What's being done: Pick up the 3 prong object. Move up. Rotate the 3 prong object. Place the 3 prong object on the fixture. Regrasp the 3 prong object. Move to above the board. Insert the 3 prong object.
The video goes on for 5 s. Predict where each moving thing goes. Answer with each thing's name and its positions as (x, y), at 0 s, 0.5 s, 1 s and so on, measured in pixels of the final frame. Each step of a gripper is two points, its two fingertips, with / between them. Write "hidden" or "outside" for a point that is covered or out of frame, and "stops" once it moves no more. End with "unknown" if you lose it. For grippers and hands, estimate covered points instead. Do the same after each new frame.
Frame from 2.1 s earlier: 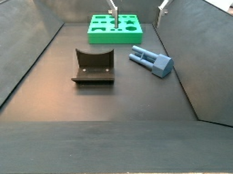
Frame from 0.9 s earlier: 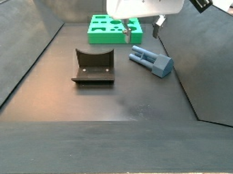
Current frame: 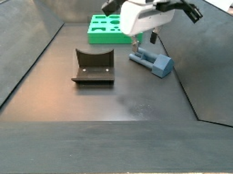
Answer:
blue three-prong object: (153, 62) (153, 62) (153, 62) (155, 60) (156, 56) (156, 53) (157, 49) (157, 47) (158, 51) (158, 54) (156, 54)
gripper: (135, 51)/(151, 43) (138, 59)/(152, 51) (141, 66)/(154, 57) (145, 63)/(150, 59) (145, 63)/(151, 59) (145, 61)/(151, 58) (146, 53)/(152, 49) (144, 51)/(151, 47) (144, 57)/(152, 53) (143, 57)/(154, 54) (142, 56)/(155, 55)

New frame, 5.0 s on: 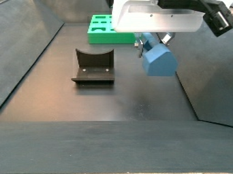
blue three-prong object: (156, 54) (150, 54) (146, 54) (142, 53) (142, 51) (145, 49) (145, 48) (146, 48) (147, 49) (149, 49) (150, 51)
gripper: (142, 56)/(155, 55) (142, 55)/(155, 56) (142, 54)/(155, 58) (144, 53)/(154, 58) (145, 52)/(152, 59) (147, 52)/(150, 59) (149, 52)/(148, 59) (152, 53)/(145, 58) (153, 54)/(144, 57) (155, 55)/(142, 56) (155, 56)/(142, 55)

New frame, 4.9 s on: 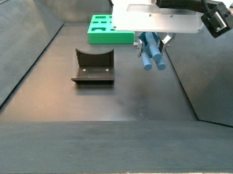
blue three-prong object: (150, 49) (150, 57) (147, 71) (145, 73) stops
gripper: (155, 56)/(142, 55) (154, 63)/(142, 62) (151, 77)/(139, 77) (157, 78)/(131, 77) (161, 64)/(133, 63) (164, 51)/(136, 51) (161, 51)/(137, 57) (157, 49)/(142, 60) (152, 47)/(147, 62) (147, 47)/(153, 62) (142, 47)/(158, 62)

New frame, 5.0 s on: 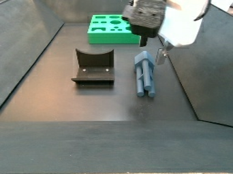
blue three-prong object: (145, 73) (145, 73) (145, 73) (145, 73) (145, 73) (145, 73) (145, 73) (146, 73) (148, 64) (150, 51) (154, 32)
gripper: (142, 47)/(158, 62) (139, 48)/(162, 61) (136, 50)/(164, 59) (135, 52)/(165, 56) (135, 55)/(164, 57) (134, 68)/(161, 69) (132, 79)/(158, 80) (139, 81)/(150, 81) (140, 70)/(152, 71) (142, 59)/(155, 60) (145, 42)/(159, 43)

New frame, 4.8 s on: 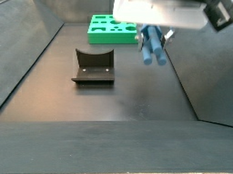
blue three-prong object: (152, 43) (157, 17) (150, 21) (136, 18) (121, 15) (107, 12) (97, 11) (94, 21) (95, 40) (94, 52) (94, 52)
gripper: (143, 49)/(157, 51) (147, 29)/(162, 30) (142, 31)/(157, 31) (127, 35)/(141, 34) (115, 36)/(129, 36) (99, 20)/(113, 20) (87, 17)/(101, 17) (87, 20)/(100, 20) (88, 43)/(101, 43) (88, 60)/(100, 60) (79, 51)/(105, 51)

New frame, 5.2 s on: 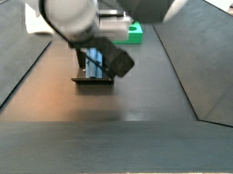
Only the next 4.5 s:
gripper: (77, 43)/(105, 43) (74, 25)/(104, 24) outside outside outside outside outside outside outside (79, 16)/(108, 14)

